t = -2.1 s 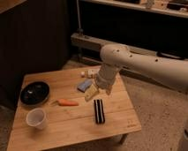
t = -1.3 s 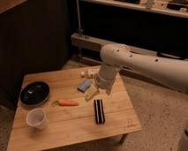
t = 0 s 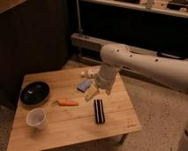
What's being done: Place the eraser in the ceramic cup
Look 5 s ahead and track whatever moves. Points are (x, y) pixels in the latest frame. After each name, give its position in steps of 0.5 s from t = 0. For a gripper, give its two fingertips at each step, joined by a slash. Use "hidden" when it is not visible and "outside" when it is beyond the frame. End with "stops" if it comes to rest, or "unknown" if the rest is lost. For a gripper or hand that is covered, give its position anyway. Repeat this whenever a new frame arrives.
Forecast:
robot's right gripper: (87, 99)/(105, 93) (88, 100)/(105, 93) (87, 100)/(105, 93) (88, 99)/(106, 93) (94, 87)/(114, 82) (93, 89)/(114, 82) (91, 99)/(110, 94) (89, 105)/(107, 100) (89, 107)/(107, 102) (88, 105)/(106, 101) (88, 107)/(105, 102)

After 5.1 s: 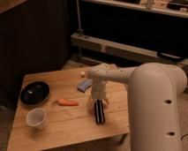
black striped eraser: (99, 111) (99, 112) (98, 107) (91, 94) (83, 80) (79, 73) (73, 72) (61, 73) (48, 80) (36, 92) (23, 105)
robot's right gripper: (88, 107)/(105, 103) (91, 107)/(101, 105) (95, 103)/(96, 103) (90, 88)/(91, 88) (81, 74)/(82, 73) (80, 68)/(81, 68) (74, 66)/(75, 65) (62, 66)/(62, 65) (45, 75)/(45, 74) (19, 93)/(20, 92) (22, 99)/(23, 97)

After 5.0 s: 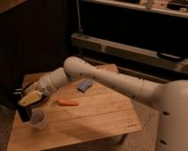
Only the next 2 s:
black striped eraser: (23, 105) (29, 105) (30, 107) (32, 107) (33, 107)
robot's right gripper: (22, 99)/(23, 97) (28, 99)/(29, 98) (28, 104)/(30, 99) (26, 107)/(33, 93) (26, 107)/(34, 91)

